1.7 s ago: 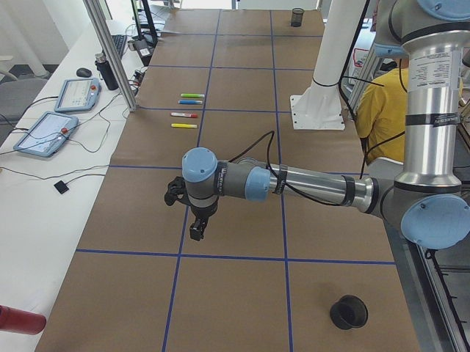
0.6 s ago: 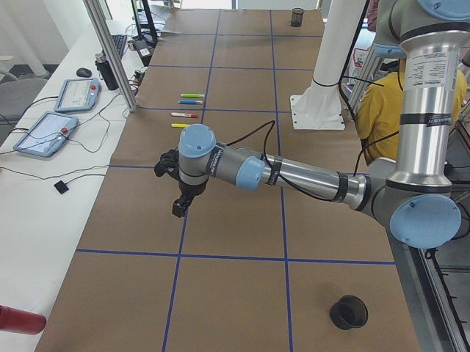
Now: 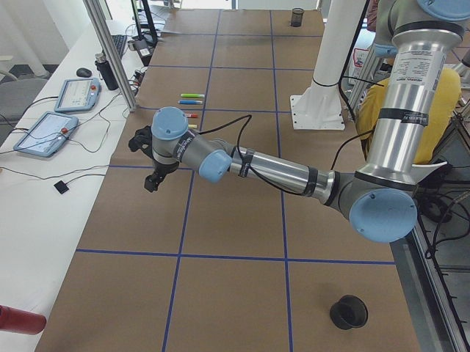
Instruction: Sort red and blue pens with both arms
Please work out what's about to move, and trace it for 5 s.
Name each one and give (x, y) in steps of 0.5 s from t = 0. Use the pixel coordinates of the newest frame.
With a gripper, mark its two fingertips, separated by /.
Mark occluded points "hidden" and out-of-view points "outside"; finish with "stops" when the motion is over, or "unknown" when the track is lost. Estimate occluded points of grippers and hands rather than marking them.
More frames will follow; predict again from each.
left gripper: (149, 191)/(153, 188) (163, 171)/(166, 168) (177, 151)/(180, 149) (191, 131)/(194, 130) (193, 125)/(195, 123) (193, 120)/(194, 118) stops

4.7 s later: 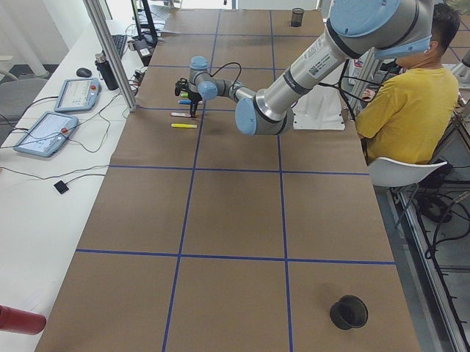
red and white marker: (184, 115) (184, 115) (184, 115) (184, 114) (183, 108) (185, 109) (187, 113) (199, 130) (220, 160) (241, 191) (264, 218)
left gripper: (192, 117)/(193, 115) (192, 117)/(193, 115) (192, 116)/(193, 115) (192, 116)/(193, 114) (192, 110)/(193, 109) (195, 112)/(196, 110) (200, 116)/(200, 114) (212, 132)/(213, 130) (235, 163)/(235, 160) (257, 193)/(257, 191) (281, 219)/(281, 216)

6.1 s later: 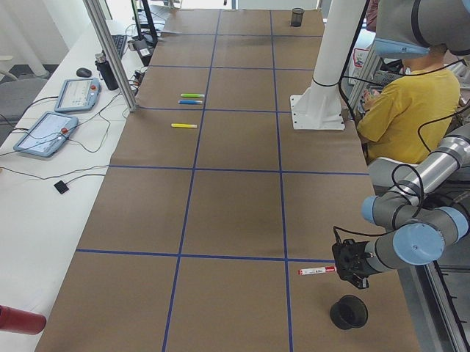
red and white marker: (319, 271) (327, 278) (341, 280) (351, 284) (355, 291) (359, 297) (359, 302) (357, 306) (355, 311) stops
left gripper: (338, 271)/(338, 268) (344, 276)/(343, 273) (356, 274)/(354, 271) (364, 275)/(362, 272) (366, 281)/(365, 278) (368, 287)/(367, 284) (368, 292)/(366, 289) (366, 297)/(364, 294) (363, 302)/(361, 299) (357, 292)/(355, 289) (350, 278)/(348, 274)

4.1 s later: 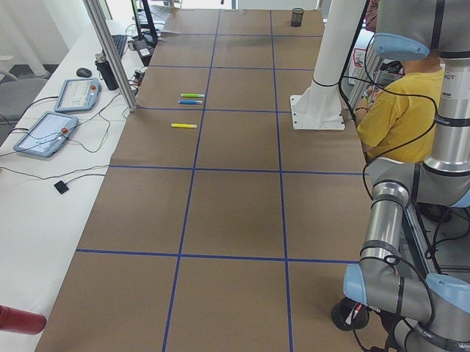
left gripper: (363, 303)/(361, 300) (355, 289)/(354, 285) (348, 275)/(346, 271) (341, 261)/(339, 256) (302, 258)/(302, 254) (259, 257)/(259, 254) (227, 259)/(228, 256) (209, 260)/(210, 256) stops
right gripper: outside outside outside outside outside (223, 7)/(223, 6) (223, 10)/(223, 8) (219, 21)/(219, 19) (211, 41)/(212, 39) (204, 63)/(203, 61) (196, 85)/(195, 82)

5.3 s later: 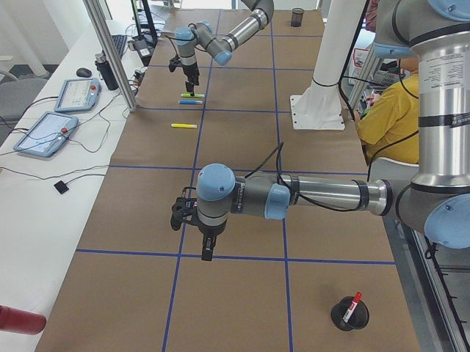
blue marker: (191, 102) (191, 102) (191, 102) (191, 102) (191, 102) (191, 102) (191, 102) (191, 102) (191, 94) (192, 81) (193, 68)
left gripper: (206, 261)/(207, 257) (207, 261)/(208, 258) (207, 262)/(208, 258) (208, 262)/(208, 258) (208, 262)/(209, 258) (209, 262)/(209, 258) (208, 262)/(209, 258) (208, 261)/(209, 258) (210, 262)/(210, 258) (213, 263)/(214, 260) (216, 265)/(217, 261)
right gripper: (192, 96)/(191, 93) (195, 98)/(194, 95) (197, 101)/(196, 98) (199, 103)/(199, 100) (201, 104)/(200, 101) (201, 105)/(201, 102) (201, 105)/(201, 103) (202, 105)/(201, 103) (203, 97)/(202, 95) (203, 84)/(203, 82) (204, 71)/(204, 69)

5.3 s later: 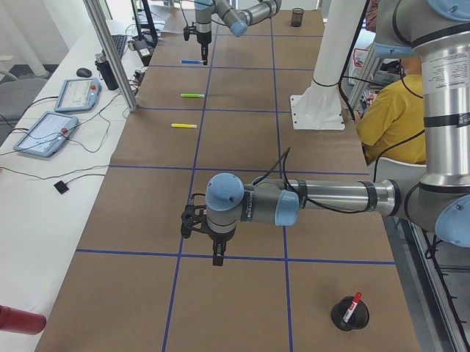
blue marker: (193, 62) (202, 40) (219, 21) (231, 11) hidden hidden hidden (297, 1) (297, 2) stops
left gripper: (217, 265)/(218, 262) (218, 265)/(219, 262) (218, 264)/(219, 260) (218, 262)/(218, 258) (217, 261)/(217, 257) (216, 260)/(217, 256) (215, 259)/(216, 255) (214, 258)/(215, 255) (215, 258)/(216, 254) (217, 257)/(218, 253) (218, 256)/(220, 252)
right gripper: (205, 65)/(205, 62) (213, 42)/(213, 40) (228, 21)/(228, 19) (239, 10)/(239, 8) outside outside outside outside (303, 1)/(302, 0) stops

